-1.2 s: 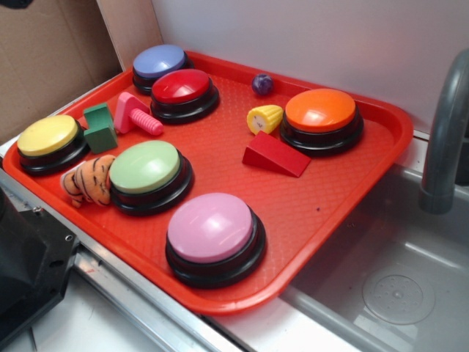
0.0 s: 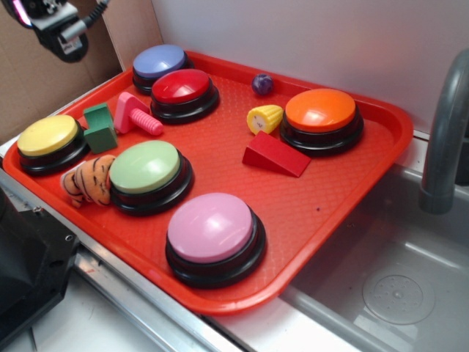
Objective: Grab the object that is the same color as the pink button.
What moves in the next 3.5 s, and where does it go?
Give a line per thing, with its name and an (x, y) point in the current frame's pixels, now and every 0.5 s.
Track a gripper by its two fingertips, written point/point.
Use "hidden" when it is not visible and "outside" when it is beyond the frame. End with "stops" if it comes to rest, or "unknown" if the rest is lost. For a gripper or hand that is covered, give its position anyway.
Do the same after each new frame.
pink toy screw: (136, 115) (136, 115) (136, 115) (140, 113) (140, 111) (137, 107) (131, 97) (125, 63)
robot's right gripper: (42, 24)/(76, 48) (68, 56)/(98, 82) (97, 86)/(123, 112) (110, 104)/(135, 128) (114, 112)/(135, 133) (123, 117)/(134, 128) (112, 108)/(125, 118) (100, 71)/(115, 79)

